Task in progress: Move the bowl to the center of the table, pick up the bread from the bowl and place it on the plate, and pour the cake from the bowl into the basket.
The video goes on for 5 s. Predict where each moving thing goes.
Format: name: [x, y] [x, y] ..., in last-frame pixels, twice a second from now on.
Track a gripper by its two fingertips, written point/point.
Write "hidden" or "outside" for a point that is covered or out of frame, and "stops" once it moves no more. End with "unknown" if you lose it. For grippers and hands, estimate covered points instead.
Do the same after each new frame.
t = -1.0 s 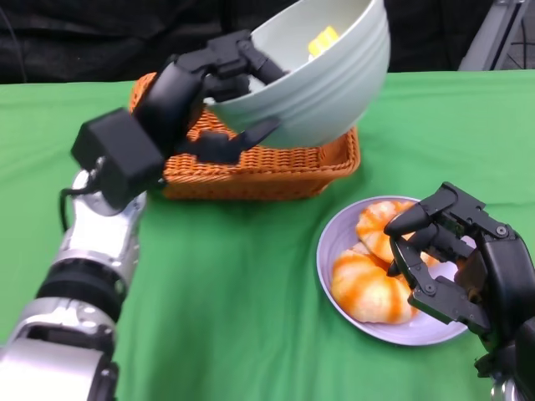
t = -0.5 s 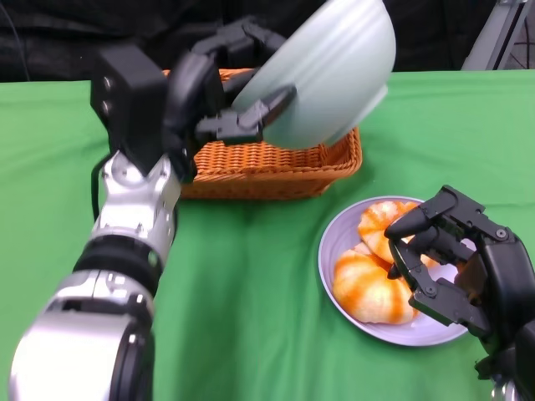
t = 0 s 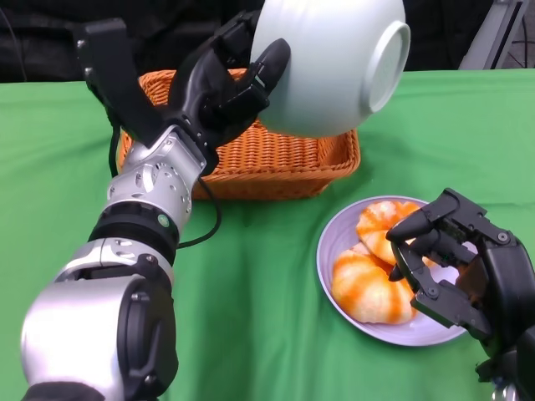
pale green bowl: [328, 59] [321, 58] [314, 56] [308, 54] [310, 52] [324, 31] [327, 62] [291, 101] [262, 165] [224, 225] [199, 260]
left gripper: [284, 42]/[272, 21] [273, 34]/[261, 24] [262, 27]/[249, 26] [252, 19]/[238, 29] [257, 17]/[242, 25] [278, 17]/[262, 8] [285, 97]/[284, 56] [247, 168]/[256, 138] [209, 249]/[224, 231] [174, 309]/[188, 292] [158, 344]/[172, 329]

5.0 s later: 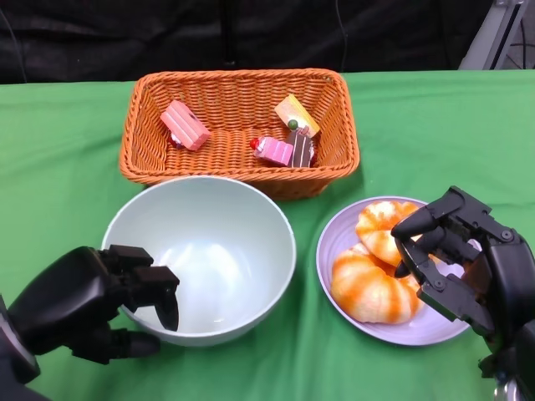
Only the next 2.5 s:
left gripper: [158, 344]/[172, 329] [151, 348]/[183, 293] [144, 352]/[194, 258] [132, 317]/[181, 221] [122, 285]/[150, 246] [114, 277]/[128, 273]
right gripper: [399, 240]/[391, 233] [397, 240]/[390, 233] [396, 241]/[388, 233] [385, 279]/[376, 271] [389, 338]/[375, 330] [396, 352]/[381, 343]

